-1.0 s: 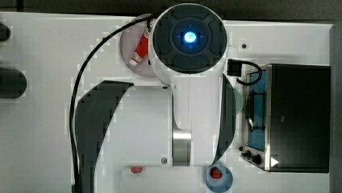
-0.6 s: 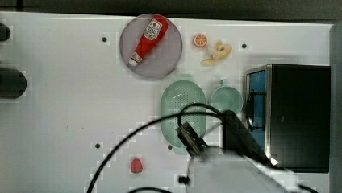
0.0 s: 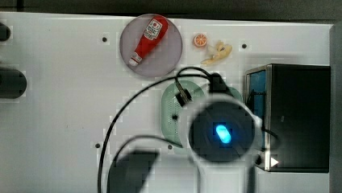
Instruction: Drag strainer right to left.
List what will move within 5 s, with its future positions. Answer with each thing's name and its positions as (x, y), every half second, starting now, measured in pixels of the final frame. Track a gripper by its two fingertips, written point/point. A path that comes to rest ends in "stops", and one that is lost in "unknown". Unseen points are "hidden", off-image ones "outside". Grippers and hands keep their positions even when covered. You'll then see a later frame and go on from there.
green oval strainer: (183, 114) (183, 114) (183, 114) (182, 115) (174, 113) (161, 117) (147, 118) (125, 115) (105, 112) (87, 113) (73, 113)
gripper: (204, 134)/(185, 103) (179, 137)/(171, 114) (175, 122)/(171, 99) (170, 129)/(168, 107) (158, 127)/(157, 106) (146, 133)/(144, 111) (130, 130)/(129, 108) (109, 130)/(109, 108) (87, 125)/(88, 103) (71, 123)/(72, 101) (59, 129)/(60, 108)

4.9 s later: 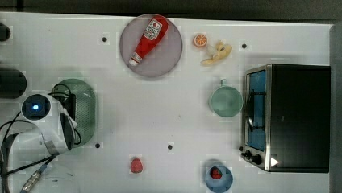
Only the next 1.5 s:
green oval strainer: (73, 113) (70, 113) (68, 114) (65, 114)
gripper: (61, 128)/(62, 106) (54, 130)/(53, 109) (66, 124)/(59, 100) (157, 88)/(135, 57)

